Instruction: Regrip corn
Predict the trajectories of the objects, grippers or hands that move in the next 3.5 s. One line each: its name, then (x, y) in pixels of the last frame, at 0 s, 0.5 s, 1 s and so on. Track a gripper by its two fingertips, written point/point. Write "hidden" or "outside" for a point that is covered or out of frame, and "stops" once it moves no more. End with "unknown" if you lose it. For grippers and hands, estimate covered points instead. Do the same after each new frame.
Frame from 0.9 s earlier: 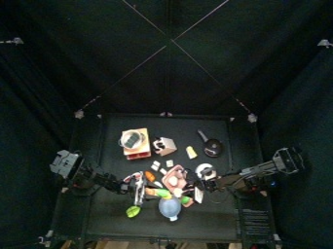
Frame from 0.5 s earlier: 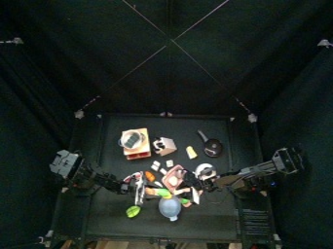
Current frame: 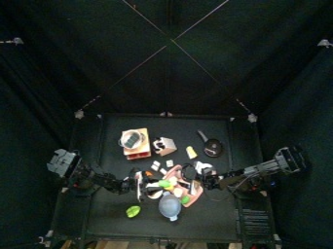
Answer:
robot's right gripper: (177, 191)/(178, 178) (173, 192)/(176, 178) (168, 193)/(170, 179) (166, 190)/(169, 176) (166, 188)/(169, 174) stops

